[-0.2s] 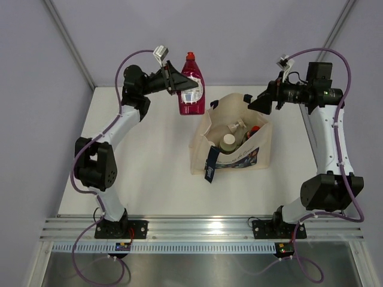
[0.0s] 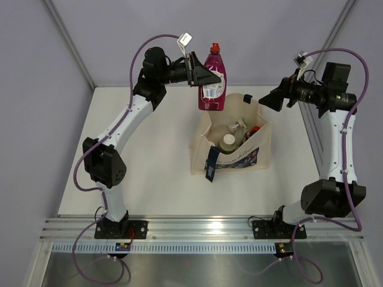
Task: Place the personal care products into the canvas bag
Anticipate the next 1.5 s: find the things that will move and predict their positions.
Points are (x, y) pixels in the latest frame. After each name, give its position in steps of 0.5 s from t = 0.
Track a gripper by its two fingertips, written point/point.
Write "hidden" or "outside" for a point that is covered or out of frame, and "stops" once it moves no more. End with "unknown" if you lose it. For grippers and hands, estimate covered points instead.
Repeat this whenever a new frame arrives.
red soap bottle: (212, 81) (227, 123) (224, 131) (223, 129)
robot's left gripper: (219, 79)/(221, 78) (227, 123)/(233, 126) (222, 118)/(235, 131) (174, 103)/(193, 112)
robot's right gripper: (259, 101)/(269, 93) (261, 105)/(272, 98) (262, 109)/(274, 101) (278, 100)/(300, 99)

